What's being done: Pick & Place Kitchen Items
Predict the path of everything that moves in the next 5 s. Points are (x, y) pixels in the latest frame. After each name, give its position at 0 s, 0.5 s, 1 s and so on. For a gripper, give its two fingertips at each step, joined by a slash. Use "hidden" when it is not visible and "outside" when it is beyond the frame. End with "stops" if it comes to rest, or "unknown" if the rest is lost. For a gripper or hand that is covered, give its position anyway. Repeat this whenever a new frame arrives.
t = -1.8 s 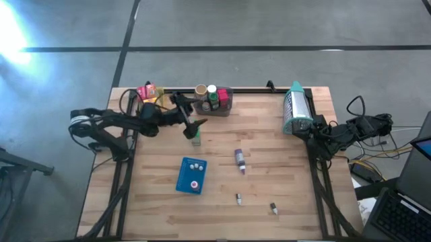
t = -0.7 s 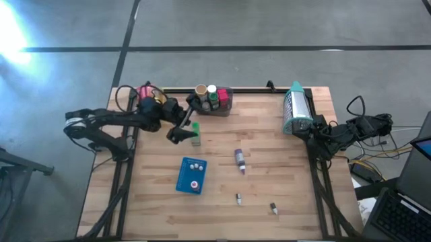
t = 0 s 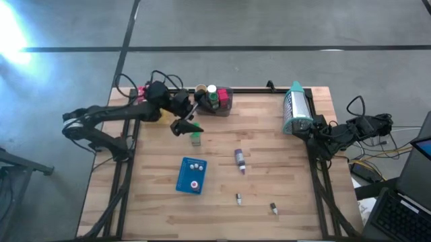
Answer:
robot's left gripper: (216, 112)/(204, 129) (216, 106)/(203, 123) (212, 80)/(208, 102) (186, 55)/(193, 75) (171, 63)/(182, 80) (167, 73)/(182, 88) (171, 93)/(188, 105) (183, 104)/(200, 111) (188, 110)/(205, 116) (185, 117)/(202, 121) (187, 123)/(204, 127)

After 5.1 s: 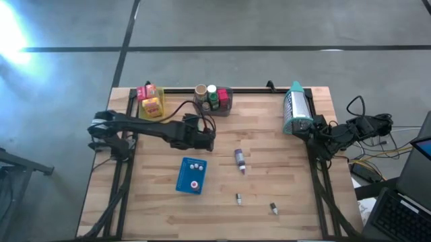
robot's left gripper: (187, 124)/(204, 128) (184, 128)/(201, 131) (186, 128)/(202, 130) (186, 127)/(203, 130) (188, 128)/(201, 130) (189, 128)/(200, 130) (190, 128)/(199, 130) (190, 128)/(199, 130) (191, 127)/(198, 133) (191, 128)/(195, 137) (181, 119)/(185, 128)

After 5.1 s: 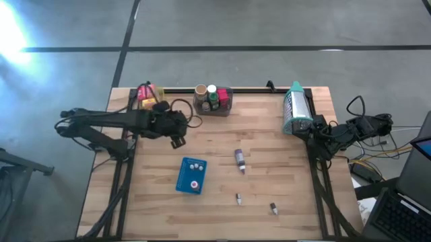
robot's left gripper: (178, 117)/(182, 126) (163, 117)/(167, 126) (155, 112)/(158, 122) (149, 107)/(152, 117) (150, 106)/(153, 115) (150, 105)/(152, 114) (148, 102)/(150, 111) (150, 106)/(152, 115) stops

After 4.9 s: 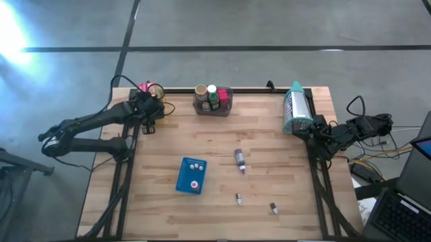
robot's left gripper: (151, 106)/(152, 115) (151, 106)/(152, 115) (151, 106)/(152, 115) (152, 108)/(153, 117) (151, 106)/(153, 118) (150, 101)/(152, 113) (154, 96)/(160, 109) (170, 99)/(175, 111) (182, 104)/(186, 118) (198, 115)/(199, 129) (214, 120)/(213, 134)

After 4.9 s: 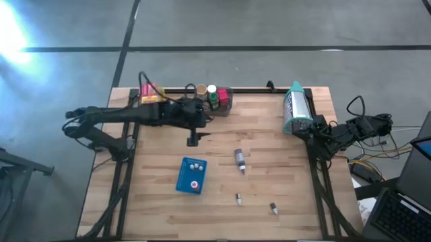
robot's left gripper: (211, 119)/(210, 133) (222, 126)/(220, 139) (228, 131)/(223, 145) (232, 136)/(224, 147) (235, 139)/(227, 149) (240, 141)/(230, 150) (229, 130)/(223, 143) (206, 120)/(202, 134) (193, 116)/(193, 131) (190, 120)/(189, 134) (184, 116)/(184, 130)

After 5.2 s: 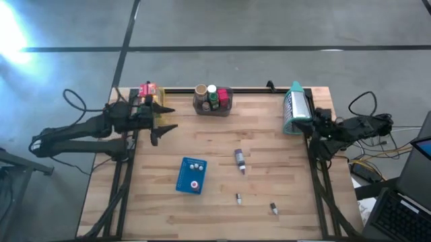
robot's right gripper: (292, 122)/(292, 122) (298, 104)/(298, 104) (279, 103)/(279, 103) (259, 114)/(266, 108) (245, 134)/(252, 127) (235, 151)/(242, 146) (237, 164)/(243, 162) (238, 175)/(245, 174) (239, 178)/(247, 177) (239, 177)/(246, 176) (239, 175)/(246, 174)

